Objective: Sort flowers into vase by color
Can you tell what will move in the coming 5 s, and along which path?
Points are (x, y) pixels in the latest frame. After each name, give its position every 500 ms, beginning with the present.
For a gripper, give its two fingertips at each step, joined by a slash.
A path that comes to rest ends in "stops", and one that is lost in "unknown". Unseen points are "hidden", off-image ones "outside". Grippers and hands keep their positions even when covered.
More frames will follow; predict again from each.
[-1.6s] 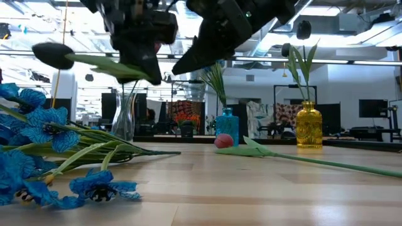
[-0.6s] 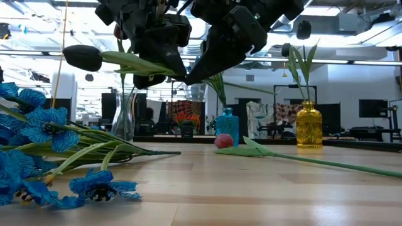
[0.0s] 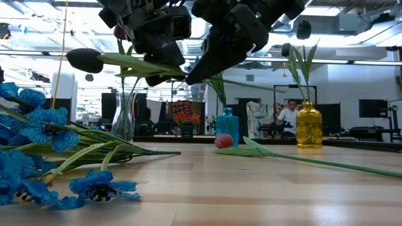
black tulip: (139, 68) (188, 56) (242, 31) hidden hidden (335, 3) (335, 5) (327, 14) (316, 24) (306, 34) (295, 43)
robot's left gripper: (182, 77)/(181, 65) (162, 47)/(161, 39) (146, 44)/(145, 37) (153, 48)/(152, 40) (153, 47)/(153, 39) (154, 47)/(153, 39) (157, 42)/(157, 34) (158, 45)/(159, 38) stops
robot's right gripper: (189, 82)/(188, 82) (216, 72)/(216, 73) (242, 34)/(242, 35) (273, 11)/(273, 12) outside outside outside (319, 21)/(319, 21) (317, 30)/(317, 30) (307, 38)/(308, 38) (294, 49)/(295, 49)

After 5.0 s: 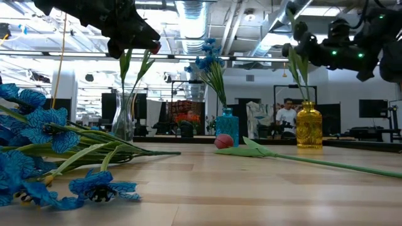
black tulip: (295, 43) (294, 49) (293, 55) (292, 59) (292, 59) (292, 67) (292, 72) (295, 73) (300, 74) stops
robot's right gripper: (294, 49)/(295, 49) (293, 53)/(294, 53) (291, 60)/(291, 60) (289, 64)/(290, 64) (289, 63)/(290, 64) (286, 70)/(292, 71) (285, 73)/(292, 74) (288, 77)/(296, 77) (299, 74)/(307, 73) (306, 70)/(315, 69) (310, 63)/(318, 63)

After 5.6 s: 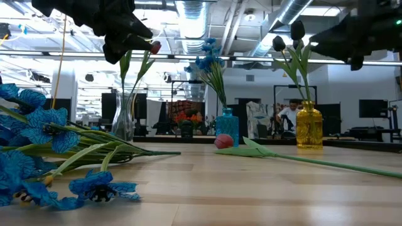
pinkish-red tulip: (276, 154) (276, 154) (276, 154) (276, 154) (276, 154) (276, 156) (263, 137) (241, 105) (219, 73) (207, 43) (206, 32)
robot's left gripper: (151, 47)/(151, 37) (152, 47)/(151, 37) (152, 47)/(151, 37) (151, 47)/(151, 38) (151, 49)/(150, 39) (150, 49)/(150, 40) (150, 49)/(150, 40) (150, 49)/(150, 40) (165, 18)/(164, 8) (177, 20)/(178, 11) (196, 23)/(199, 15)
robot's right gripper: (309, 40)/(310, 48) (310, 33)/(307, 45) (279, 45)/(279, 56) (267, 107)/(271, 112) (267, 151)/(274, 152) (272, 157)/(276, 158) (270, 164)/(272, 165) (259, 139)/(260, 139) (226, 82)/(227, 82) (209, 39)/(210, 39) (209, 34)/(210, 34)

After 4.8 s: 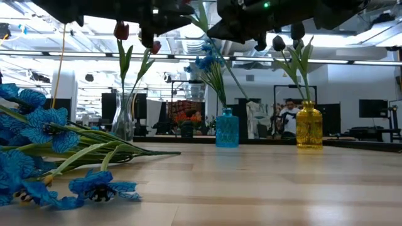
pinkish-red tulip: (207, 33) (205, 30) (203, 29) (203, 29) (199, 26) (182, 20) (138, 9) (121, 3) (106, 3) (109, 8) (129, 9)
robot's left gripper: (191, 21)/(194, 13) (198, 30)/(202, 23) (201, 22)/(205, 14) (200, 26)/(204, 19) (201, 24)/(202, 23) (192, 17)/(192, 17) (145, 1)/outside outside outside outside outside
robot's right gripper: (209, 34)/(210, 35) (207, 32)/(207, 32) (203, 28)/(203, 28) (202, 28)/(203, 28) (202, 28)/(203, 28) (196, 19)/(202, 25) (194, 21)/(203, 29) stops

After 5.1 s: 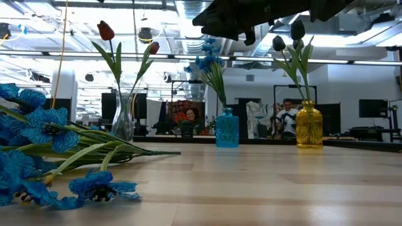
pinkish-red tulip: (134, 9) (136, 29) (137, 42) (137, 45) (137, 66) (136, 75) stops
robot's left gripper: outside (141, 25)/(141, 25) (143, 44)/(144, 44) (142, 46)/(143, 46) (141, 46)/(143, 44) (131, 29)/(133, 26) (114, 15)/(115, 11) (115, 13)/(116, 8) (117, 11)/(117, 6) stops
robot's right gripper: (194, 24)/(203, 31) (197, 39)/(205, 46) (197, 41)/(205, 48) (197, 41)/(205, 48) (197, 41)/(205, 47) (194, 40)/(202, 46) (185, 21)/(185, 31) (167, 51)/(164, 57) (146, 102)/(140, 103) (145, 130)/(138, 129) (145, 147)/(136, 143)

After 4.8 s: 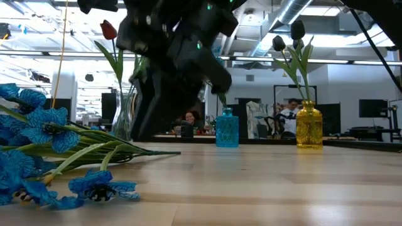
blue flower bunch: (58, 151) (50, 149) (49, 142) (95, 125) (157, 96) (180, 40) (193, 9) (212, 7) (229, 8) (235, 9) (234, 4)
robot's left gripper: (117, 10)/(117, 4) (116, 11)/(116, 5) (116, 12)/(116, 5) (116, 11)/(116, 5) (116, 11)/(116, 5) outside outside outside outside (226, 28)/(235, 22) (230, 14)/(239, 6)
robot's right gripper: (144, 135)/(136, 133) (147, 163)/(137, 158) (154, 170)/(152, 169) (188, 132)/(188, 132) (237, 96)/(237, 96) (218, 62)/(218, 62) (210, 42)/(210, 42) (224, 34)/(224, 34) (249, 30)/(249, 30) (245, 31)/(245, 31) (244, 22)/(244, 22)

